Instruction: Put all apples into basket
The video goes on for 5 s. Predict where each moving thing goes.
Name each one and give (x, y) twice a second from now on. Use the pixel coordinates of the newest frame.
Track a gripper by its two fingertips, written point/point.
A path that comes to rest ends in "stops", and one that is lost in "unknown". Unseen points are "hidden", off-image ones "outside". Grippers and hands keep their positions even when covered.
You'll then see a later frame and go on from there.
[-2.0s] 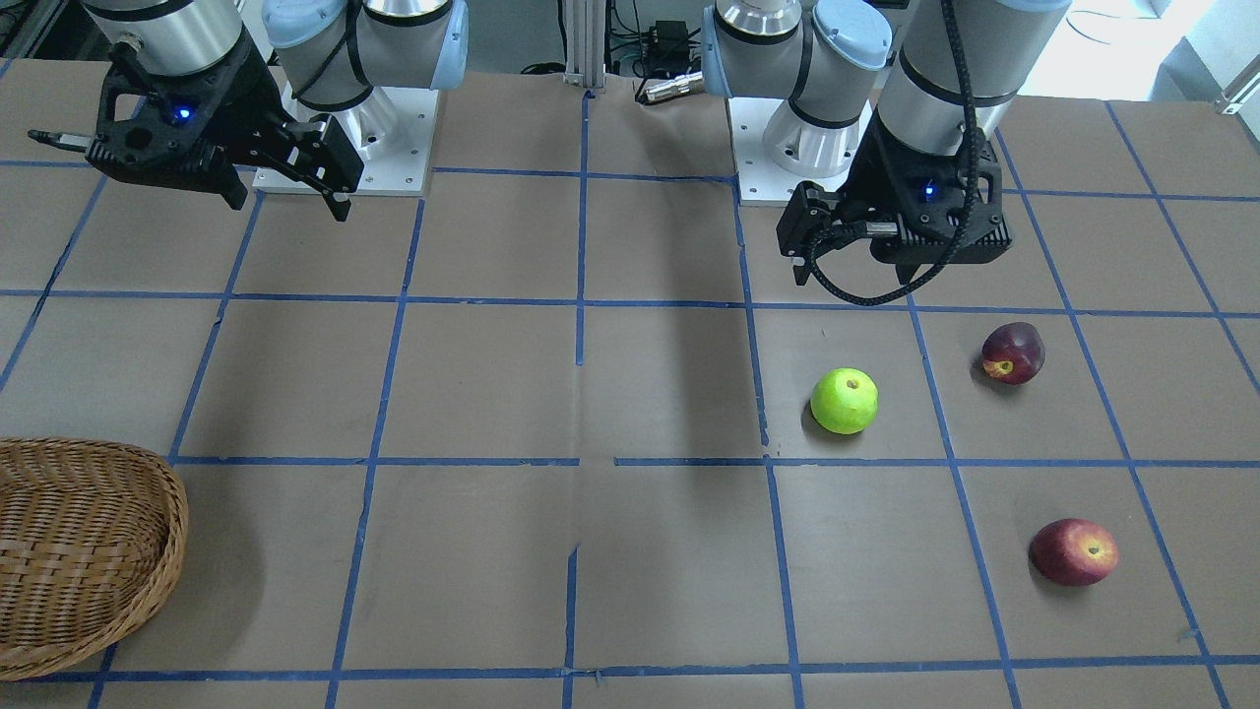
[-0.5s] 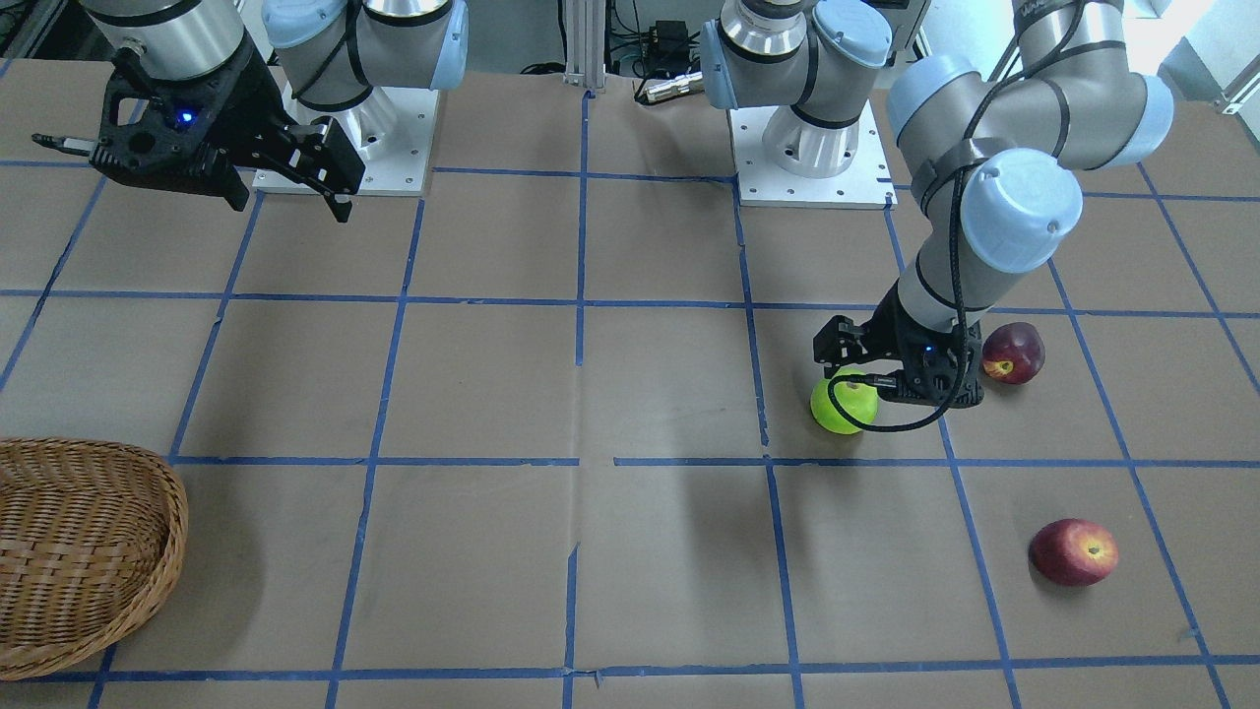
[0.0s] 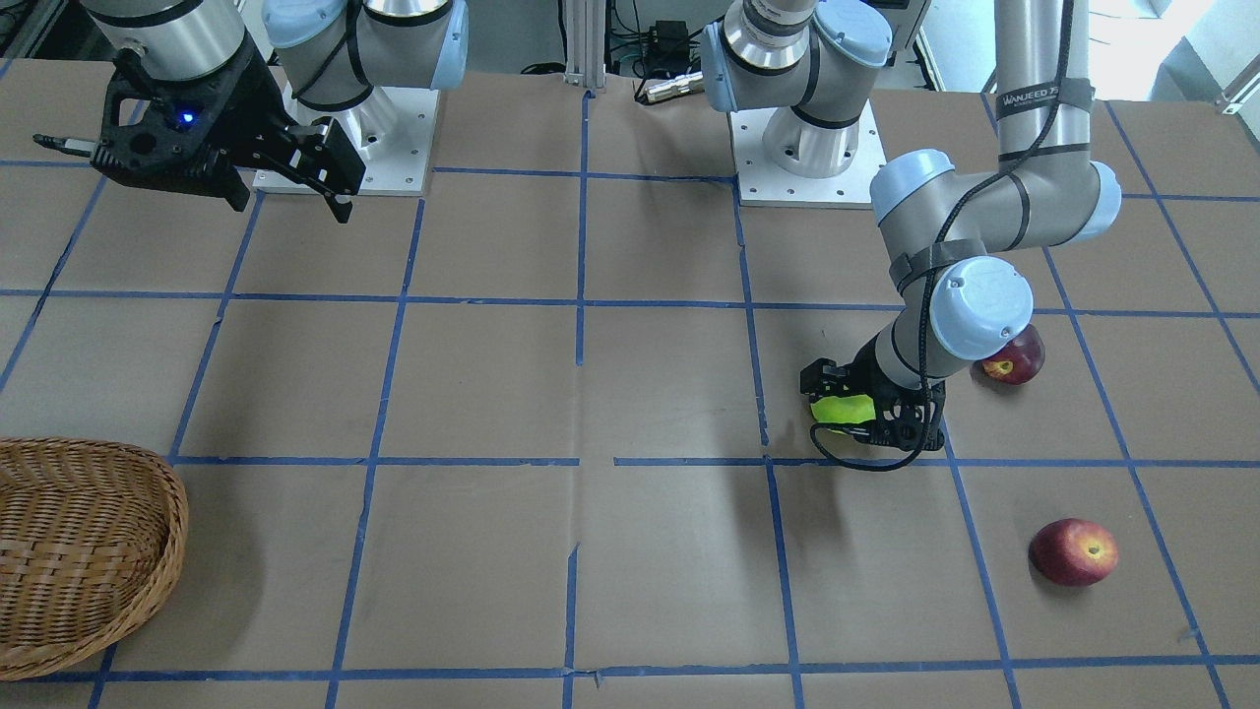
green apple: (845, 400) (824, 416) (804, 432) (735, 441) (624, 446) (587, 450) stops
robot's left gripper: (878, 402)/(812, 395) (876, 407)/(814, 401) (860, 425)/(801, 425) (749, 455)/(688, 464) (633, 444)/(572, 455) (620, 445)/(553, 458) (666, 428)/(591, 441) (856, 407)/(775, 409) (1025, 413)/(942, 405) (1120, 513)/(1032, 499) (1137, 546)/(1055, 530)
robot's right gripper: (345, 217)/(250, 206) (344, 220)/(249, 209) (343, 220)/(249, 209) (343, 222)/(248, 211) (343, 227)/(249, 215) (347, 238)/(254, 227) (360, 285)/(271, 274) (429, 346)/(342, 338) (542, 401)/(460, 394) (599, 431)/(523, 423) (622, 444)/(550, 436)

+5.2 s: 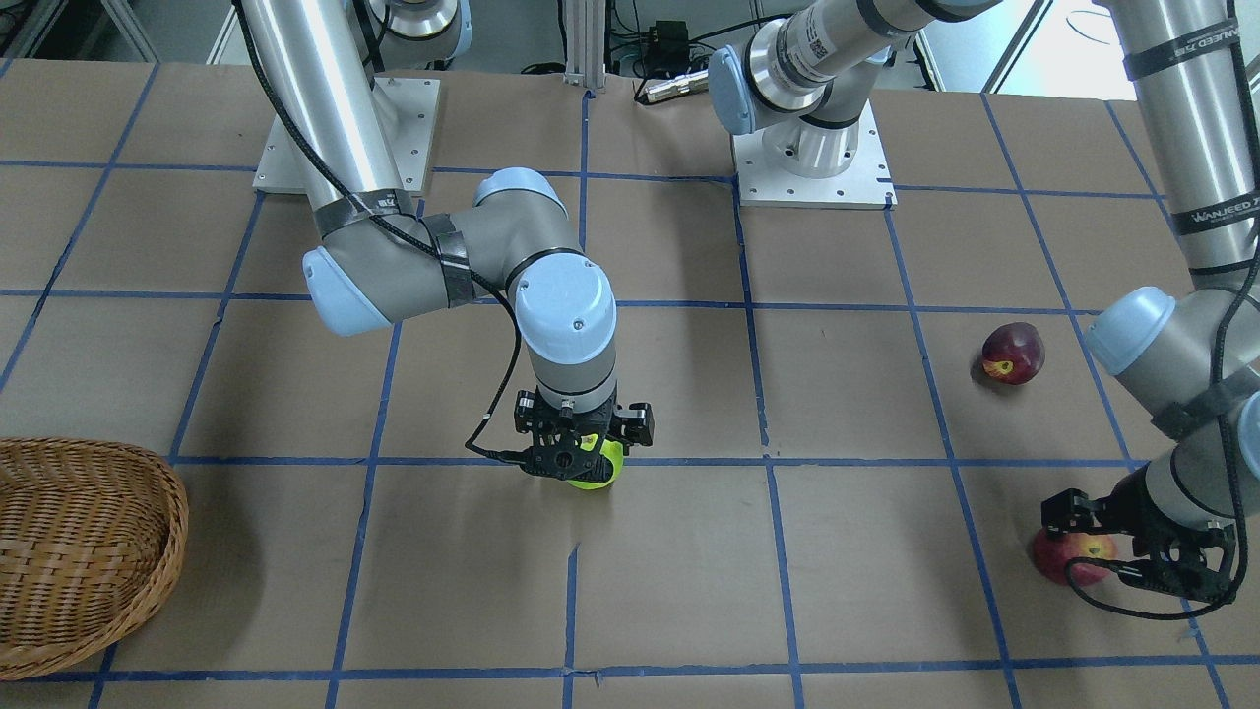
green apple: (589, 453) (565, 452) (541, 450) (524, 449) hidden hidden hidden hidden hidden hidden hidden
red apple: (1073, 551) (1029, 538) (985, 524) (918, 506) (795, 479) (671, 451) (583, 431) stops
robot's left gripper: (1129, 549)/(1049, 533) (1101, 553)/(1030, 538) (1051, 534)/(992, 521) (940, 502)/(879, 498) (751, 482)/(689, 487) (620, 432)/(561, 436) (619, 422)/(550, 426) (696, 414)/(618, 420) (875, 348)/(792, 338) (993, 320)/(919, 298) (1062, 342)/(996, 313)
robot's right gripper: (623, 446)/(552, 438) (623, 456)/(555, 448) (622, 462)/(558, 454) (508, 455)/(438, 435) (258, 486)/(181, 467) (64, 506)/outside outside outside outside outside (170, 467)/(72, 474)

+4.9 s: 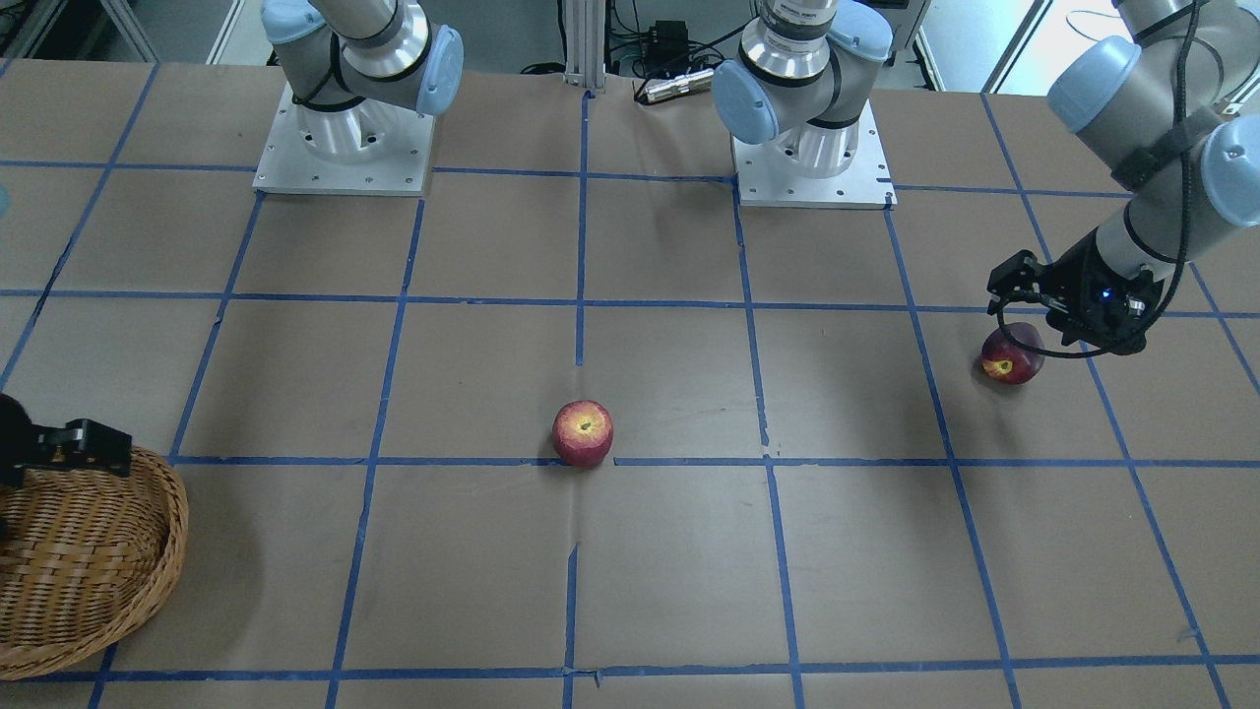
red apple: (583, 431) (583, 431) (583, 431) (583, 431) (582, 433) (581, 434) (518, 438) (406, 443) (263, 467) (104, 500) (22, 522)
dark purple-red apple: (1012, 353) (1012, 353) (1009, 353) (1012, 356) (969, 358) (907, 361) (815, 380) (699, 411) (634, 429) (596, 441) (577, 447)
robot's left gripper: (1055, 339)/(988, 310) (1050, 350)/(991, 316) (1036, 364)/(980, 330) (1029, 374)/(982, 346) (1023, 376)/(970, 354) (958, 366)/(900, 353) (841, 370)/(783, 367) (725, 401)/(666, 400) (633, 446)/(574, 439) (611, 454)/(550, 446) (646, 429)/(569, 422)
robot's right gripper: (121, 469)/(23, 477) (368, 463)/(279, 459) (537, 444)/(461, 427) (604, 434)/(532, 417) (615, 437)/(545, 421) (617, 436)/(552, 422) (608, 438)/(553, 425) (496, 445)/(434, 426) (237, 459)/(167, 441) (99, 482)/(20, 476) (45, 522)/outside

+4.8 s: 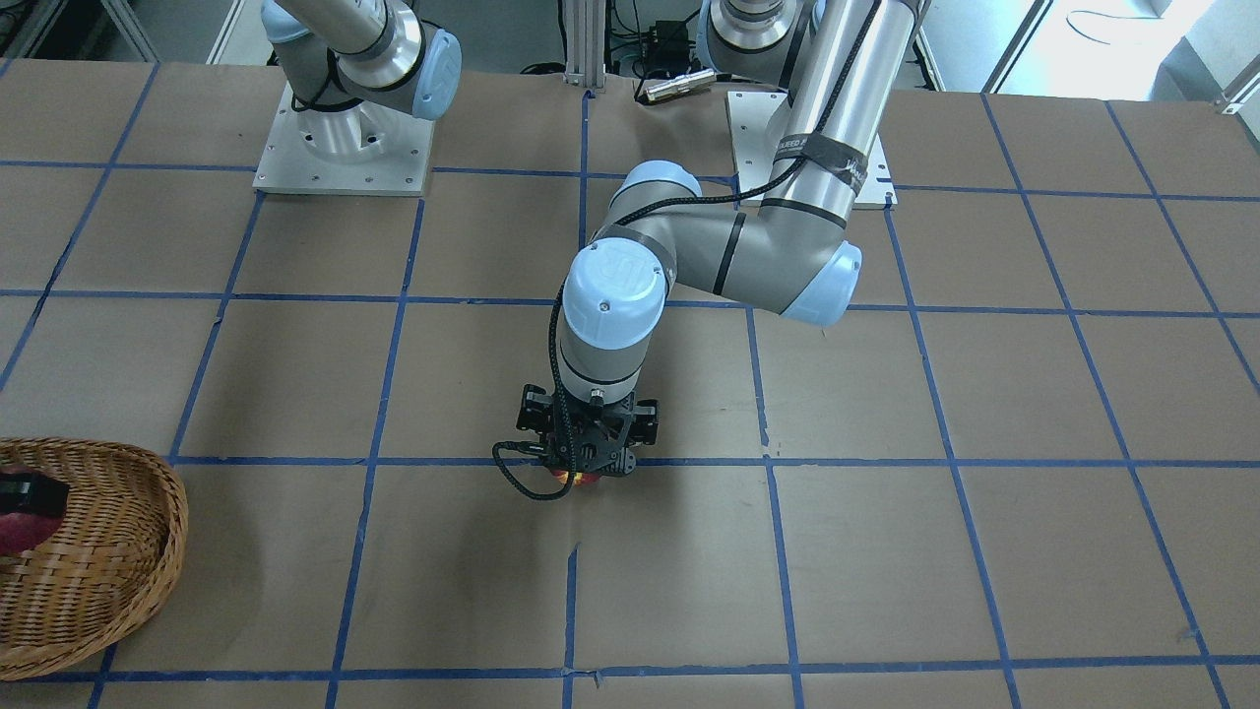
red apple: (20, 518) (25, 527) (30, 537) stops
dark purple-red apple: (577, 447) (577, 447) (577, 447) (577, 447) (577, 447) (577, 447) (577, 447) (577, 447) (576, 447) (573, 448) (529, 449)
robot's left gripper: (619, 447)/(546, 438) (713, 385)/(632, 379) (810, 267)/(725, 263) (866, 260)/(776, 256) (880, 273)/(787, 269) stops
robot's right gripper: (58, 505)/outside (56, 529)/outside (66, 532)/outside (66, 511)/outside (207, 471)/(114, 464) (450, 445)/(365, 432) (577, 442)/(499, 432) (605, 450)/(532, 442) (605, 451)/(536, 444) (607, 451)/(539, 445) (591, 454)/(532, 449)

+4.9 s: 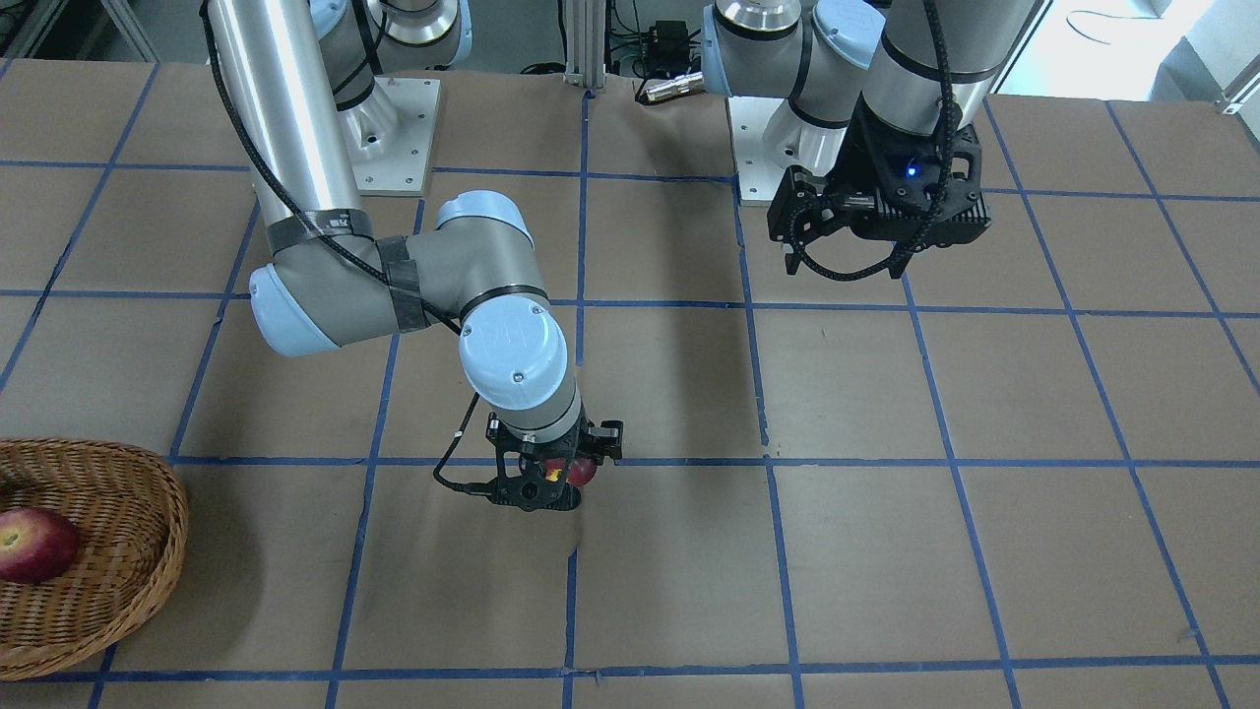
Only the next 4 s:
dark purple-red apple: (571, 449) (362, 448) (168, 451) (117, 497) (95, 523) (110, 526) (120, 528) stops
robot's right gripper: (597, 455)/(538, 450) (467, 448)/(404, 436) (202, 462)/(128, 455) (117, 519)/(38, 517) (134, 527)/(59, 526) (136, 524)/(56, 525) (118, 484)/(25, 485) (211, 413)/(109, 410) (311, 285)/(211, 285)

